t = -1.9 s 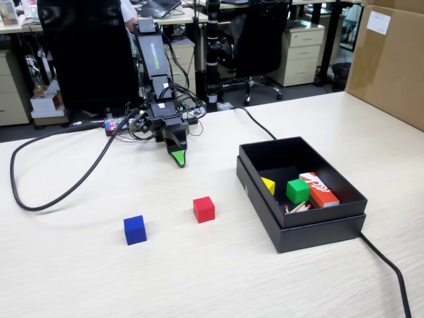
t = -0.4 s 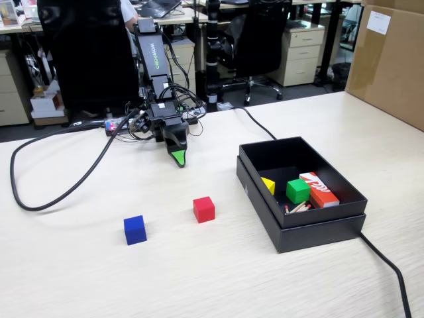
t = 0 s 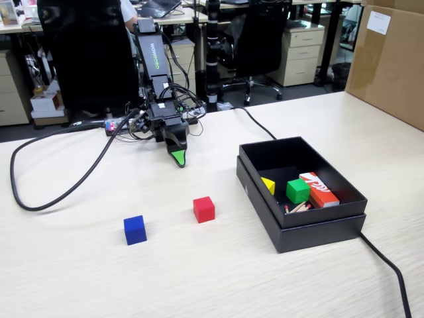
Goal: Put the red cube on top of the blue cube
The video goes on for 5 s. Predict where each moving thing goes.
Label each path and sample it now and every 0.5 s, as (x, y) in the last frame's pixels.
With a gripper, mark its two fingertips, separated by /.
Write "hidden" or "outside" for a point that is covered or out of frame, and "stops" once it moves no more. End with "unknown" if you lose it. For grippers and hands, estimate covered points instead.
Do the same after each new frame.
red cube: (204, 209) (204, 209) (204, 209) (204, 209) (204, 209) (204, 209) (204, 209) (204, 209) (203, 207) (201, 209) (191, 180)
black robot gripper: (182, 166)/(181, 167) (182, 166)/(182, 167) (185, 148)/(180, 158) (191, 146)/(182, 146) (199, 156)/(187, 149) (208, 190)/(196, 178) (212, 216)/(200, 201) (210, 223)/(200, 206) (206, 222)/(201, 209) (205, 223)/(199, 210) (193, 193)/(189, 182)

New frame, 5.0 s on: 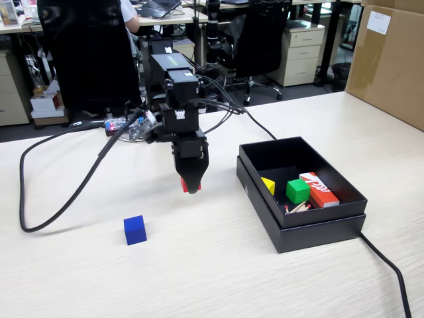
red cube: (191, 180) (170, 169) (141, 197) (134, 206) (132, 211) (134, 213) stops
black robot gripper: (193, 193)/(189, 182) (171, 182)/(170, 171) (142, 211)/(144, 199) (134, 220)/(137, 207) (133, 225)/(135, 212) (135, 227)/(136, 213) (139, 223)/(138, 206) (170, 200)/(160, 187) (198, 179)/(184, 173) (191, 161)/(181, 165) (182, 157)/(176, 168)

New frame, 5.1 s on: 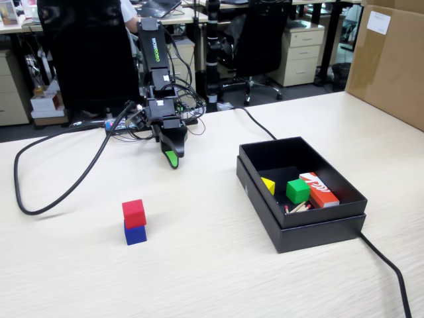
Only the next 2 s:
black robot gripper: (181, 157)/(175, 169) (176, 165)/(174, 169) (174, 168)/(174, 169) stops

